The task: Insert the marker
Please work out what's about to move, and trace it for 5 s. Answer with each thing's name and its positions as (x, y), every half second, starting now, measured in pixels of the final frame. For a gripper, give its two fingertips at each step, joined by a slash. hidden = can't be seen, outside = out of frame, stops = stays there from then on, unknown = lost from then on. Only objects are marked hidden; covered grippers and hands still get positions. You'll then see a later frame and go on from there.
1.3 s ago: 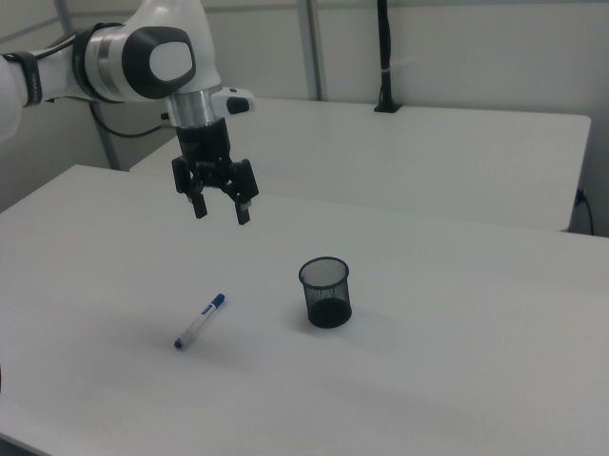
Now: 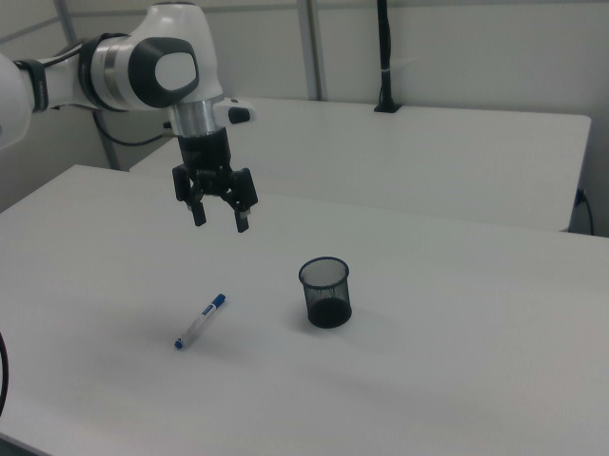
blue and white marker: (200, 321) (200, 321) (200, 321) (200, 321) (200, 321) (200, 320) (202, 313) (247, 258) (292, 204) (325, 222) (333, 247)
gripper: (243, 230)/(204, 225) (228, 259)/(190, 255) (226, 282)/(191, 278) (226, 295)/(197, 291) (224, 300)/(204, 297) (221, 305)/(208, 303) (219, 298)/(212, 296) (242, 224)/(235, 223) (311, 175)/(304, 173) (350, 193)/(344, 191) (355, 220)/(349, 217)

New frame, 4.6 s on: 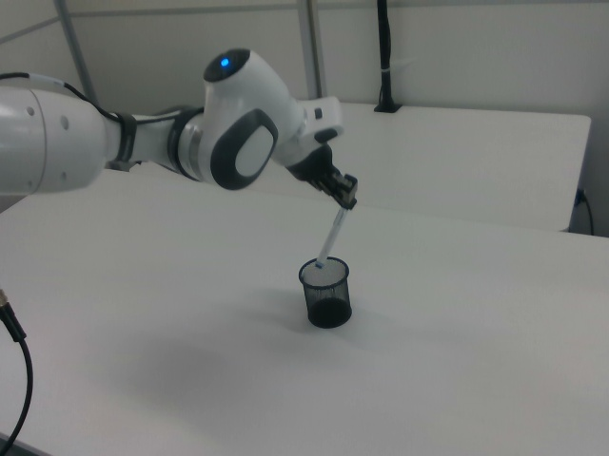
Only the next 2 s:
blue and white marker: (335, 230) (333, 254) (331, 278) stops
gripper: (352, 206)/(346, 204) (355, 222)/(348, 219) (358, 235)/(332, 223) (312, 229)/(279, 214) (251, 200)/(214, 188)

